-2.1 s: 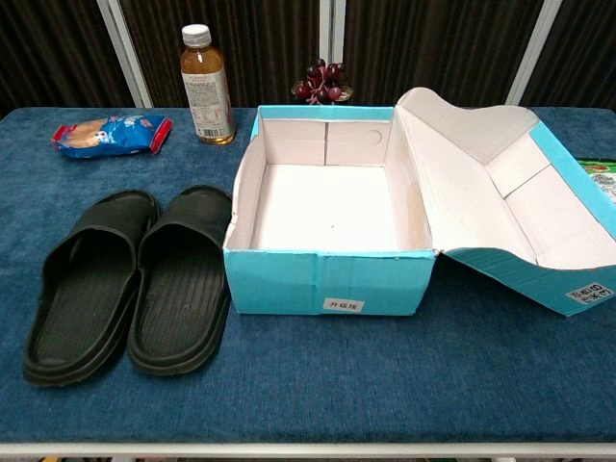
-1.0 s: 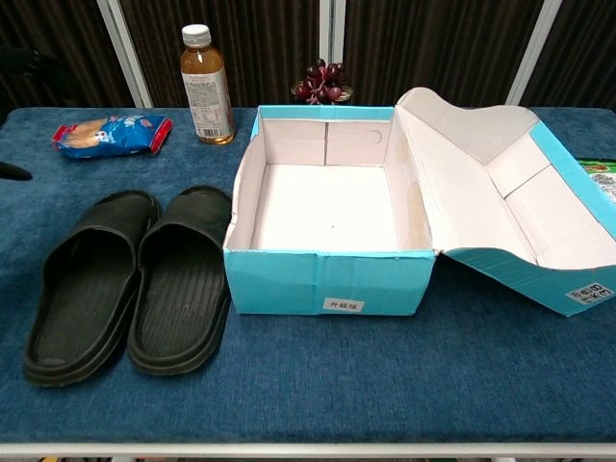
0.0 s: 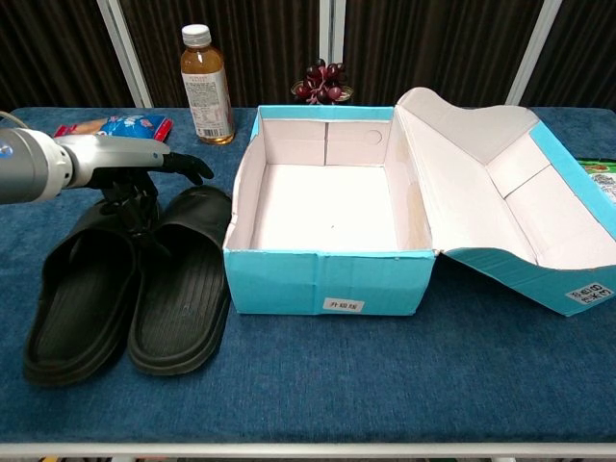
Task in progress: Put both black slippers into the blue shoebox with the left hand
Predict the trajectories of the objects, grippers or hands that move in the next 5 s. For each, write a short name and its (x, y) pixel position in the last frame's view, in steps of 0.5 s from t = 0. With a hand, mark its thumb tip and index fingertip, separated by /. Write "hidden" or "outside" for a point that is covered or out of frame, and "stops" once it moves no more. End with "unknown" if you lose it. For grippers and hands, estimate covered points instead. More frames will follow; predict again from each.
black slipper: (182, 280) (182, 282) (173, 237) (187, 125) (315, 101) (364, 134) (372, 160) (378, 183) stops
five-fingered robot hand: (169, 256)/(202, 183) (182, 254)/(210, 198) (167, 195)/(192, 147) (168, 82)/(183, 35) (303, 64)/(306, 17) (345, 102)/(346, 54) (356, 135)/(352, 87) (365, 163)/(357, 115) (363, 178)/(359, 119) (351, 178)/(375, 93) (345, 196)/(409, 120)

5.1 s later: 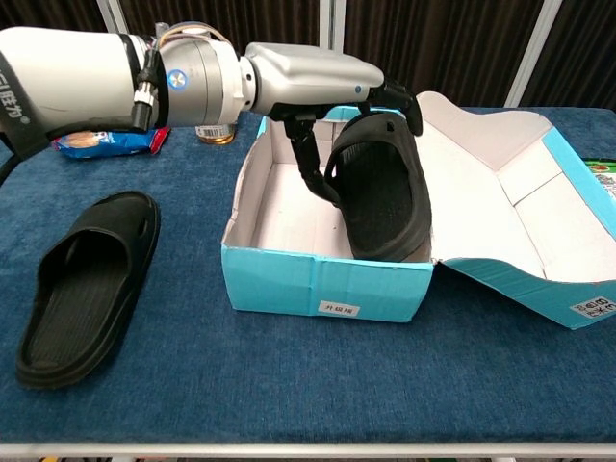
black slipper: (380, 187) (372, 204) stops
black slipper: (86, 290) (86, 290) (86, 290) (86, 290) (87, 290) (91, 293) (93, 296) (89, 290) (91, 239) (152, 110) (279, 115)
five-fingered robot hand: (344, 203)/(419, 134) (327, 214)/(393, 164) (282, 184)/(342, 127) (100, 162)/(137, 90) (72, 237)/(100, 171) (80, 254)/(106, 190) (83, 260)/(114, 194) (83, 257)/(116, 197) (83, 195)/(107, 152) (132, 73)/(148, 27) (264, 79)/(274, 29)

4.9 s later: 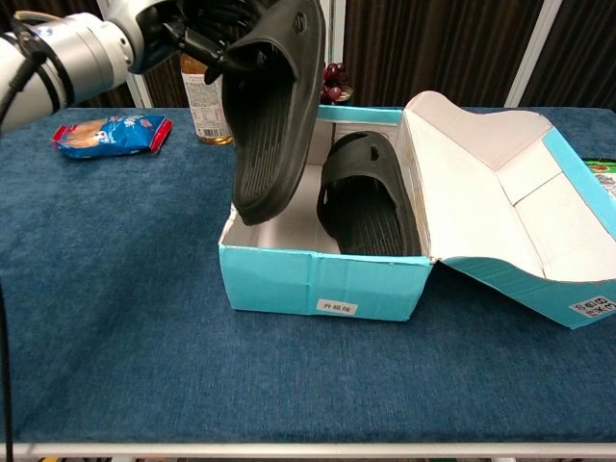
black slipper: (274, 107) (299, 148) (297, 170) (296, 179) (297, 177) (296, 177) (296, 177) (290, 184) (284, 201) (290, 208) (292, 205)
five-fingered robot hand: (257, 69)/(269, 19) (293, 115)/(295, 65) (291, 142)/(291, 98) (294, 168)/(291, 118) (290, 171)/(295, 101) (257, 159)/(298, 72) (280, 125)/(341, 94) (261, 146)/(308, 117) (241, 174)/(272, 167) (232, 167)/(255, 159) (217, 116)/(254, 93)

